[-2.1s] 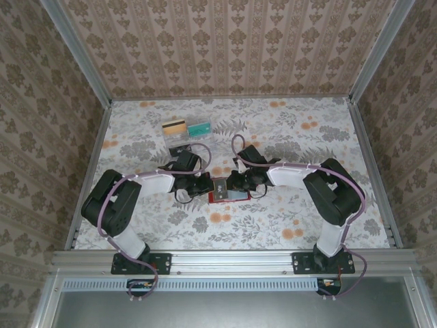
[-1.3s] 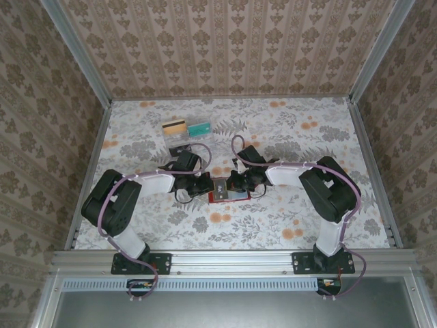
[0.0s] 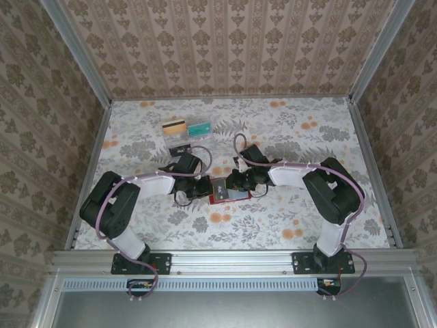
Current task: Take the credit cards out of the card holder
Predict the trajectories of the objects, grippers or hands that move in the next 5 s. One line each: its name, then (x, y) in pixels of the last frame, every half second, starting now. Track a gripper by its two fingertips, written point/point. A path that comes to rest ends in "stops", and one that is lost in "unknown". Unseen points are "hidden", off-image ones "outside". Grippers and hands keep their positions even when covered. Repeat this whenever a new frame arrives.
black VIP credit card: (221, 190) (221, 190) (221, 190) (221, 190) (226, 188) (226, 188) (231, 185) (236, 183) (240, 179) (235, 162) (230, 150)
robot's left gripper: (211, 193)/(212, 193) (212, 193)/(212, 193) (213, 193)/(213, 193) (213, 193)/(213, 193) (213, 193)/(213, 193) (213, 193)/(213, 193) (213, 194)/(213, 193) (214, 194)/(214, 194) (208, 192)/(215, 189) (207, 157)/(213, 152) (217, 151)/(220, 147)
robot's right gripper: (226, 187)/(228, 187) (226, 188)/(228, 189) (228, 188)/(231, 189) (227, 189)/(228, 189) (233, 187)/(233, 187) (229, 186)/(234, 187) (229, 187)/(229, 187) (241, 183)/(242, 183) (245, 177)/(245, 177) (241, 159)/(241, 159) (236, 148)/(236, 148)

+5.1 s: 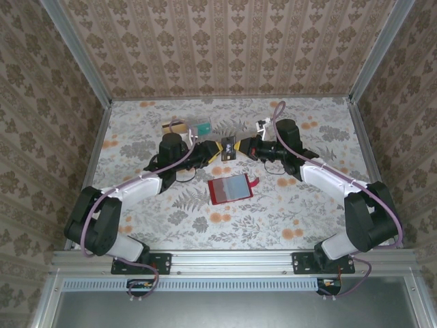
black VIP credit card: (229, 148) (226, 149) (224, 150) (221, 151) (201, 157) hidden hidden hidden (180, 150) stops
robot's left gripper: (219, 152)/(222, 148) (222, 152)/(224, 149) (223, 148)/(223, 148) (216, 149)/(216, 149) (195, 157)/(195, 157) (179, 162)/(179, 162) (179, 158)/(179, 158) (179, 154)/(179, 154) stops
robot's right gripper: (235, 147)/(235, 147) (234, 148)/(234, 148) (234, 148)/(236, 150) (232, 151)/(245, 160) (236, 151)/(251, 158) (239, 149)/(254, 156) stops

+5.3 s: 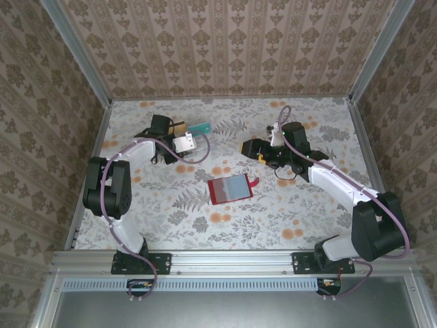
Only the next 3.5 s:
robot's left gripper: (181, 151)/(182, 154) (178, 146)/(179, 149) (177, 143)/(178, 146) (164, 119)/(183, 137) (141, 145)/(167, 150) (122, 167)/(148, 164) (128, 161)/(151, 158) (134, 156)/(157, 156)
robot's right gripper: (241, 150)/(256, 157) (241, 150)/(256, 157) (241, 150)/(256, 158) (248, 149)/(265, 156) (263, 145)/(283, 152) (288, 151)/(313, 153) (292, 151)/(316, 150) (293, 151)/(317, 151)

